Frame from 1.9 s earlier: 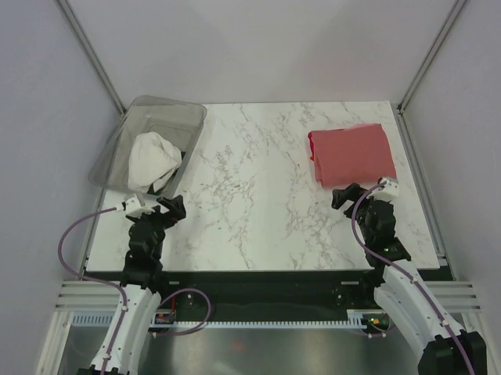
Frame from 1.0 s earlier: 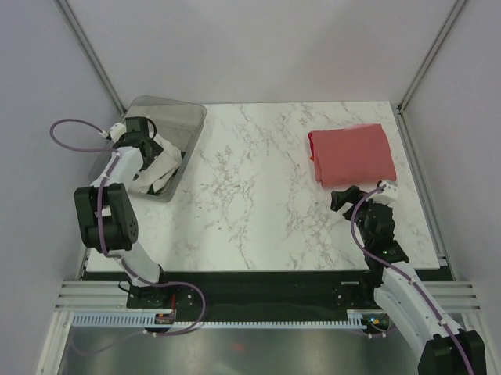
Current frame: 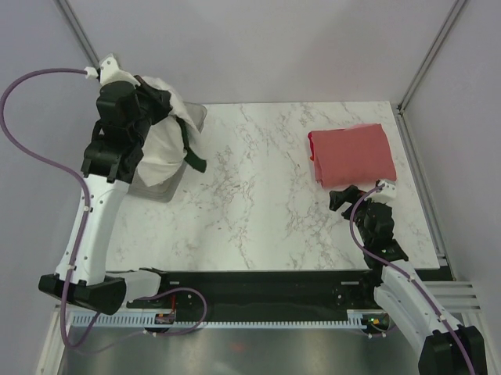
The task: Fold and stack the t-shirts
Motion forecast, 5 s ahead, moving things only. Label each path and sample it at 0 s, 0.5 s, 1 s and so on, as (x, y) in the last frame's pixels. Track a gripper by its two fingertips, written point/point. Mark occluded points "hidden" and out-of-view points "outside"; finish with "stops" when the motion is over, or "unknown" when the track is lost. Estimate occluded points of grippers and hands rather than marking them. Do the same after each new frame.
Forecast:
white and green Charlie Brown t-shirt: (166, 134) (257, 114) (255, 161) (254, 190) stops
stack of folded red t-shirts: (352, 155) (352, 155) (352, 155) (352, 155) (352, 155) (355, 155) (371, 155) (383, 155) stops
robot's left gripper: (166, 92)/(166, 92) (223, 97)/(223, 97) (209, 164)/(229, 158) (212, 181)/(232, 177) (213, 184)/(233, 179) (211, 184)/(232, 179) (211, 184)/(232, 180) (208, 185)/(229, 180) (212, 169)/(234, 164) (216, 144)/(237, 139) (187, 144)/(206, 136)
robot's right gripper: (331, 192)/(351, 199) (331, 192)/(352, 199) (327, 180)/(343, 184) (305, 166)/(306, 166) (301, 164)/(301, 164) (318, 160)/(318, 160) (335, 159)/(335, 159) (347, 160)/(347, 160) (305, 145)/(322, 145) (298, 159)/(315, 158) (299, 168)/(316, 167)

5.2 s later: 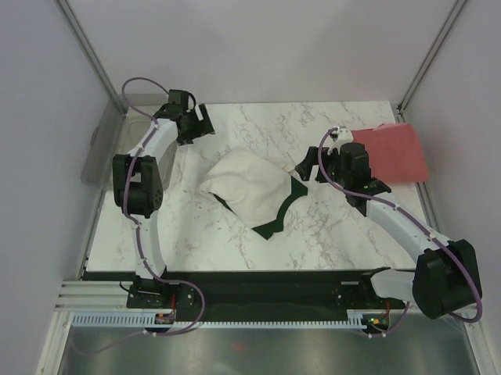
white and green Charlie Brown t-shirt: (254, 190) (254, 190) (254, 190) (254, 190) (254, 190) (251, 194) (248, 199) (244, 203) (243, 201) (246, 156) (247, 192)
robot's left gripper: (194, 141)/(214, 133) (219, 144)/(243, 141) (256, 182)/(279, 190) (291, 197)/(312, 209) (296, 189)/(313, 197) (293, 195)/(293, 195) (211, 174)/(211, 174) (204, 191)/(204, 191) (198, 183)/(198, 183) (153, 131)/(153, 131) (102, 147)/(102, 147)
robot's right gripper: (297, 168)/(318, 166) (296, 178)/(317, 179) (320, 180)/(341, 185) (350, 181)/(370, 192) (352, 182)/(373, 193) (349, 184)/(367, 192) (314, 188)/(329, 191) (298, 189)/(313, 192) (311, 184)/(311, 184) (359, 125)/(359, 125) (408, 120)/(408, 120)

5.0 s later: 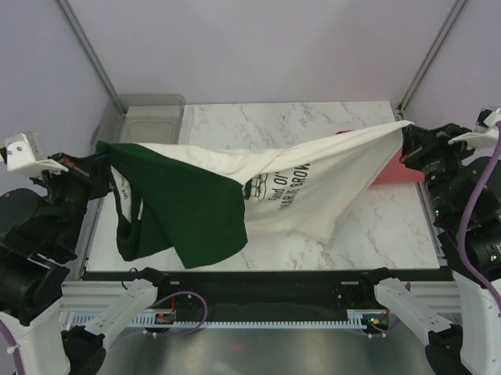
white and green Charlie Brown t-shirt: (247, 195) (274, 197) (249, 162) (270, 189) (264, 167) (268, 190) (272, 220) (263, 215) (260, 188) stops
robot's left gripper: (106, 149)/(106, 149) (164, 148)/(164, 148) (132, 150)/(132, 150) (159, 140)/(159, 140) (148, 120)/(148, 120) (103, 165)/(103, 165) (172, 152)/(172, 152) (193, 145)/(193, 145) (202, 117)/(207, 114) (187, 134)/(210, 123) (178, 203)/(201, 191)
robot's right gripper: (408, 122)/(408, 122) (387, 122)/(387, 122) (412, 120)/(412, 120) (414, 110)/(414, 110) (397, 100)/(397, 100) (465, 135)/(465, 135) (385, 133)/(385, 133) (344, 132)/(344, 132) (328, 105)/(329, 106) (323, 129)/(340, 135) (333, 186)/(349, 192)

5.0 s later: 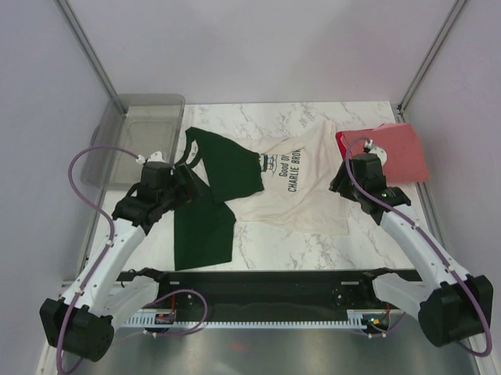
robot's left gripper: (177, 200)/(200, 189) (180, 239)/(198, 224) (177, 250)/(193, 235) (176, 254)/(191, 240) (180, 251)/(193, 238) (183, 250)/(195, 238) stops
robot's right gripper: (332, 183)/(348, 189) (339, 222)/(349, 228) (340, 226)/(348, 232) (345, 222)/(345, 222) (355, 205)/(355, 205) (356, 203)/(364, 209) (351, 213)/(359, 219) (353, 197)/(362, 204) (349, 200)/(354, 203) (355, 197)/(355, 197) (355, 209)/(360, 213)

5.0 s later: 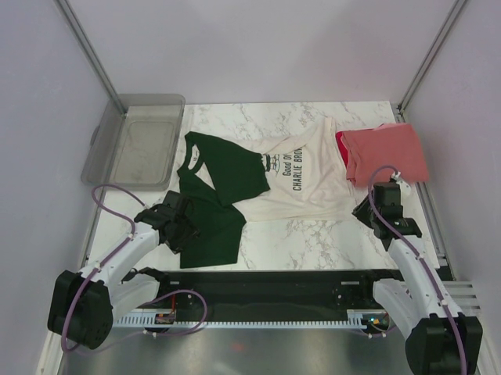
white and green Charlie Brown t-shirt: (262, 185) (262, 185) (262, 185) (262, 185) (262, 185) (263, 185) (264, 181) (262, 158) (243, 152) (269, 198) (262, 112)
robot's left gripper: (185, 247)/(197, 236) (185, 246)/(197, 235) (185, 244)/(197, 234) (185, 243)/(196, 235) (181, 254)/(199, 241) (189, 253)/(195, 249) (197, 233)/(197, 233) (189, 134)/(189, 134) (22, 130)/(22, 130) (119, 50)/(119, 50) outside
robot's right gripper: (355, 209)/(360, 213) (347, 205)/(358, 212) (347, 200)/(357, 206) (355, 199)/(355, 199) (355, 208)/(355, 208) (353, 207)/(353, 207) (352, 205)/(352, 205) (356, 130)/(356, 130) (467, 121)/(467, 121) (420, 80)/(420, 80) (402, 29)/(402, 29)

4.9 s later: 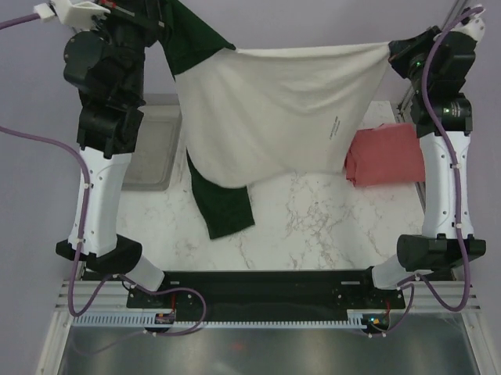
white and green Charlie Brown t-shirt: (265, 116) (247, 88) (253, 120) (259, 153) (260, 169) (260, 171) (261, 169) (261, 167) (260, 166) (258, 169) (258, 173)
robot's left gripper: outside (177, 37)/(177, 37) (186, 116)/(186, 116) (190, 173)/(190, 173) (186, 210)/(186, 210) (187, 205)/(187, 205) (192, 193)/(192, 193) (194, 184)/(194, 184) (185, 189)/(185, 189) (175, 216)/(175, 216) (181, 206)/(181, 206)
robot's right gripper: (394, 43)/(394, 43) (358, 80)/(358, 80) (341, 152)/(341, 152) (349, 179)/(349, 179) (349, 206)/(349, 206) (350, 207)/(350, 207) (352, 203)/(352, 203) (351, 205)/(351, 205) (351, 200)/(351, 200) (348, 206)/(348, 206) (345, 204)/(345, 204)

